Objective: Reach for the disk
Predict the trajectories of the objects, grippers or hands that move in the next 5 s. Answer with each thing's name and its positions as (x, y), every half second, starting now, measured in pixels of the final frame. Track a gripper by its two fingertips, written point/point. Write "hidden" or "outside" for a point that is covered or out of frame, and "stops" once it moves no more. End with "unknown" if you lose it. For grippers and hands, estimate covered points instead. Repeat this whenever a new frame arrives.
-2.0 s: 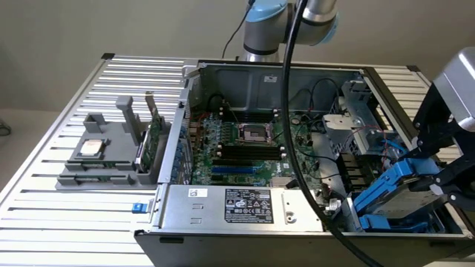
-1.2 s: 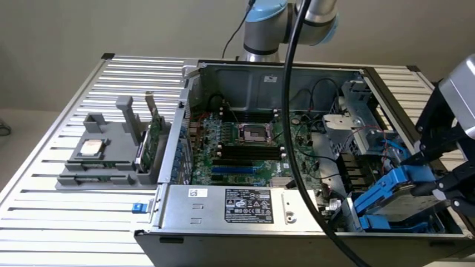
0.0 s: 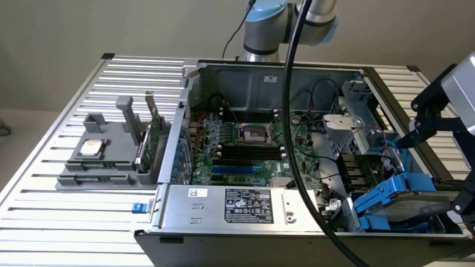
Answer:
gripper: (406, 153)/(429, 208) (404, 152)/(430, 213) (404, 159)/(429, 221) (403, 163)/(428, 226) (399, 168)/(423, 229) (396, 171)/(418, 230) (396, 180)/(411, 221) (398, 188)/(406, 211) (398, 189)/(405, 210) (401, 186)/(409, 207) (407, 180)/(415, 202)

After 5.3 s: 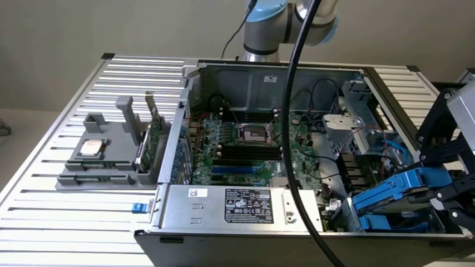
gripper: (409, 178)/(417, 200) (409, 178)/(417, 200) (407, 175)/(415, 196) (403, 173)/(411, 193) (399, 173)/(408, 193) (397, 173)/(407, 193) (398, 172)/(408, 192) (400, 172)/(411, 193) (400, 172)/(411, 192) (400, 171)/(411, 191) (398, 168)/(408, 188)

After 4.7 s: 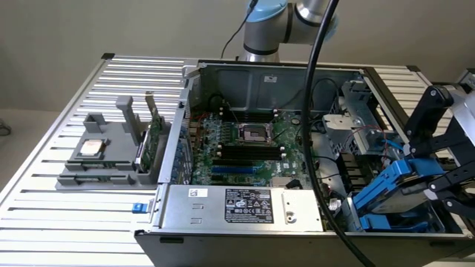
gripper: (400, 170)/(410, 190) (398, 168)/(408, 188) (398, 168)/(409, 188) (398, 166)/(408, 187) (398, 165)/(408, 187) (398, 165)/(408, 187) (398, 164)/(408, 185) (400, 160)/(411, 182) (400, 158)/(411, 181) (398, 152)/(416, 187) (396, 145)/(422, 194)

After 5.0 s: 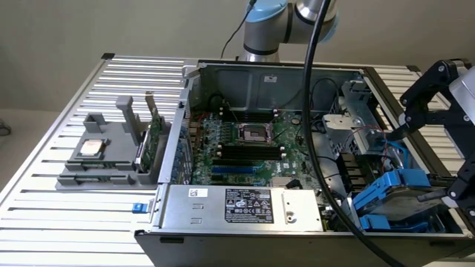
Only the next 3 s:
gripper: (396, 145)/(422, 194) (395, 138)/(428, 199) (398, 136)/(433, 197) (406, 127)/(444, 191) (417, 115)/(459, 181) (428, 102)/outside (428, 102)/outside

